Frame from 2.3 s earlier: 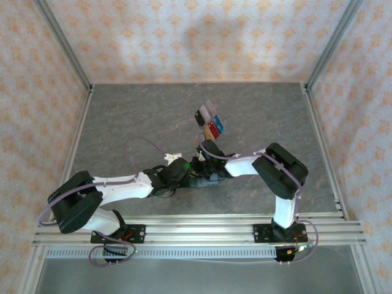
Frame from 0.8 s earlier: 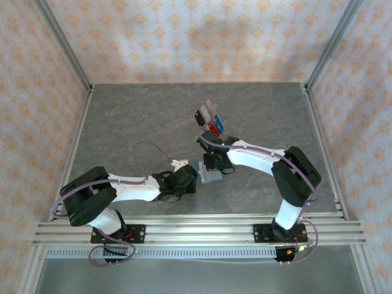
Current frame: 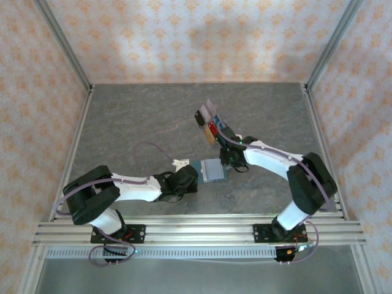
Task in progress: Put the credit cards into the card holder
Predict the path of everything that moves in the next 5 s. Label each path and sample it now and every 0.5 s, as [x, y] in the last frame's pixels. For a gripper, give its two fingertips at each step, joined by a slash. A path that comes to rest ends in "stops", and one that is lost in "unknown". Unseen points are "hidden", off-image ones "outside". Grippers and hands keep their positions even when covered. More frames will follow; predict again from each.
robot's left gripper: [194, 183]/[194, 183] [194, 183]/[194, 183] [194, 183]/[194, 183] [194, 183]/[194, 183] [194, 183]/[194, 183] [194, 183]/[194, 183] [196, 182]/[196, 182] [196, 182]/[196, 182] [185, 185]/[189, 185] [178, 183]/[184, 182] [171, 179]/[180, 179]
robot's right gripper: [227, 160]/[232, 161] [208, 157]/[213, 156] [210, 160]/[215, 159] [213, 162]/[218, 161] [213, 162]/[217, 161] [214, 163]/[214, 163] [206, 163]/[208, 162] [193, 164]/[201, 164] [187, 164]/[197, 166] [183, 162]/[194, 162] [194, 162]/[196, 162]

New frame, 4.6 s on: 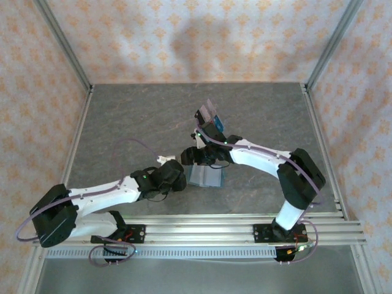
robot's left gripper: [176, 181]/[183, 181] [172, 178]/[179, 177] [181, 174]/[187, 174] [184, 170]/[190, 170] [182, 168]/[189, 168] [186, 164]/[194, 165] [183, 170]/[191, 171] stops
robot's right gripper: [183, 162]/[194, 162] [195, 164]/[195, 164] [193, 168]/[196, 168] [199, 153]/[202, 153] [206, 136]/[210, 136] [209, 131]/[214, 132] [207, 128]/[213, 128] [208, 129]/[212, 128] [207, 132]/[211, 131] [208, 132]/[208, 132] [206, 126]/[206, 126]

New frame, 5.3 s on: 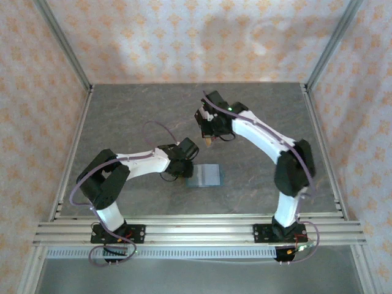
orange credit card: [208, 138] [204, 161] [203, 164] [205, 167] [202, 168] [202, 171] [201, 174] [198, 175] [195, 175] stops
robot's right gripper: [208, 133]/[208, 133] [207, 161]/[207, 161] [206, 162]/[206, 162] [207, 165]/[207, 165] [205, 167]/[205, 167] [205, 170]/[205, 170] [205, 174]/[205, 174] [202, 174]/[202, 174] [198, 173]/[199, 174] [201, 170]/[205, 171] [202, 171]/[202, 171]

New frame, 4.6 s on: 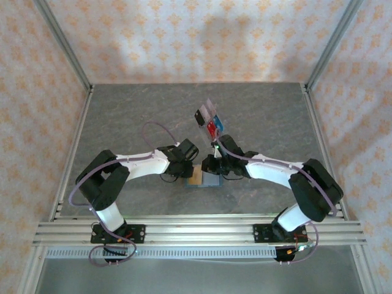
robot's right gripper: [202, 168]/[203, 168] [204, 173]/[204, 173] [203, 173]/[203, 173] [203, 174]/[203, 174] [201, 173]/[201, 173] [201, 173]/[201, 173] [199, 173]/[201, 173] [205, 164]/[208, 163] [210, 163]/[217, 162] [211, 165]/[216, 164] [212, 163]/[212, 163]

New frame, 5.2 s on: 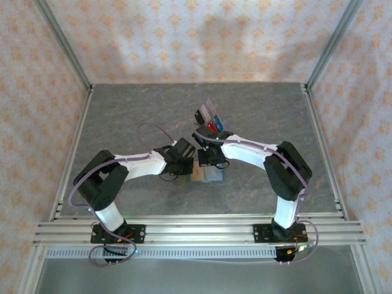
robot's right gripper: [208, 162]/[208, 162] [196, 164]/[203, 165] [193, 165]/[203, 168] [193, 163]/[203, 167] [187, 149]/[197, 153] [201, 139]/[207, 141] [209, 153]/[215, 154] [206, 155]/[215, 155] [203, 157]/[209, 158] [206, 158]/[212, 158] [206, 160]/[212, 159]

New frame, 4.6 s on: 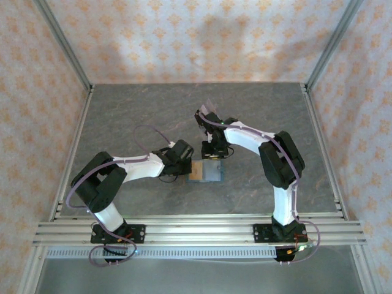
robot's left gripper: [187, 169]/[187, 169] [187, 169]/[187, 169] [187, 169]/[187, 169] [186, 169]/[186, 169] [174, 176]/[177, 175] [173, 171]/[181, 170] [175, 174]/[182, 174] stops
robot's right gripper: [206, 158]/[212, 158] [206, 160]/[211, 160] [200, 166]/[208, 166] [192, 161]/[201, 164] [188, 158]/[197, 162] [187, 157]/[197, 161] [205, 126]/[214, 127] [216, 120]/[221, 120] [217, 121]/[222, 121] [217, 123]/[218, 122] [217, 118]/[217, 118]

